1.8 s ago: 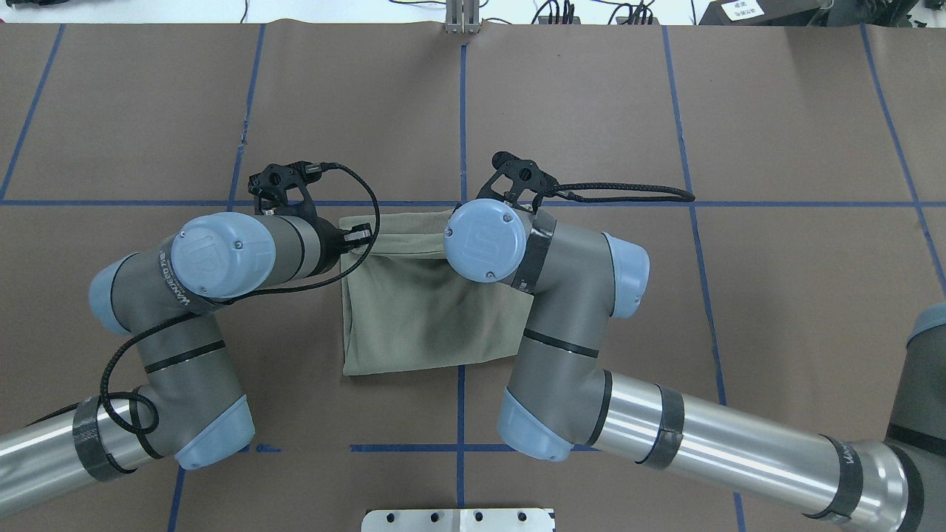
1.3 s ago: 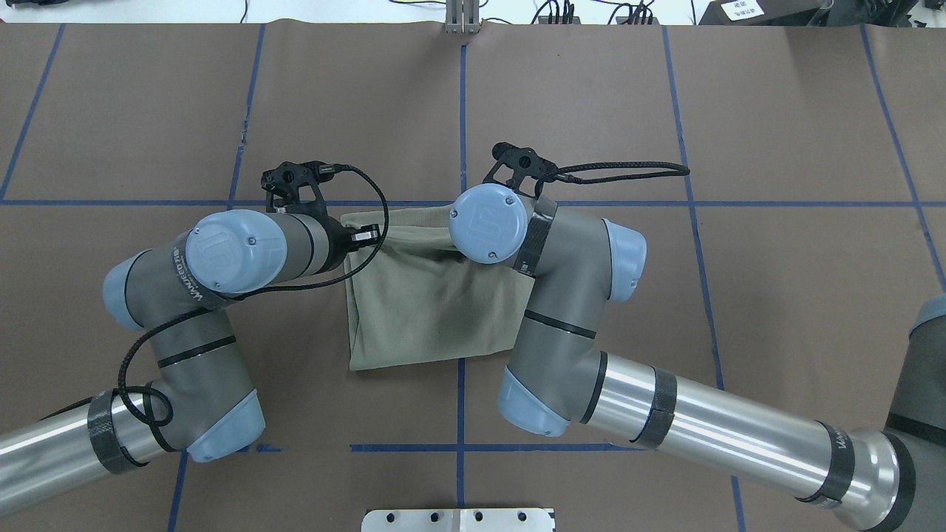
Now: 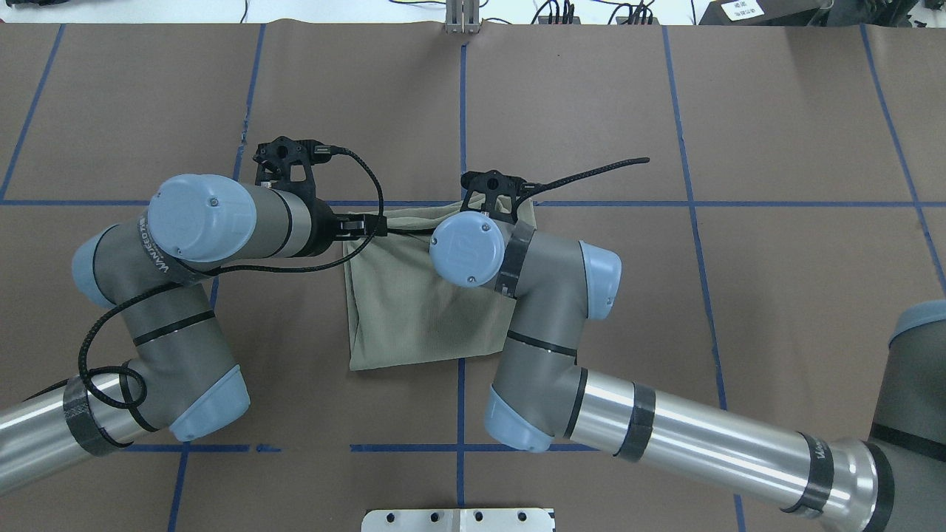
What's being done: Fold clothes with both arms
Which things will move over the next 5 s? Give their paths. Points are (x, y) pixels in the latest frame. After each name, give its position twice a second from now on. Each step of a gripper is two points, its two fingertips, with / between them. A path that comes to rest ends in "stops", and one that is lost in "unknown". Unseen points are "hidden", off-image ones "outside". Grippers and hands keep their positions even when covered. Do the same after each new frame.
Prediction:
robot's left gripper: (326, 231)/(380, 229) (326, 232)/(379, 230) (325, 239)/(378, 237) (334, 239)/(385, 238) (322, 219)/(373, 218) (285, 172)/(336, 174) (218, 116)/(275, 132) outside/(32, 81) outside outside outside
robot's right gripper: (471, 243)/(523, 250) (514, 182)/(562, 190) (527, 134)/(579, 141) (525, 134)/(579, 141) (525, 134)/(579, 142) (527, 137)/(581, 144) (593, 134)/(651, 133) (838, 107)/(897, 89) outside outside outside

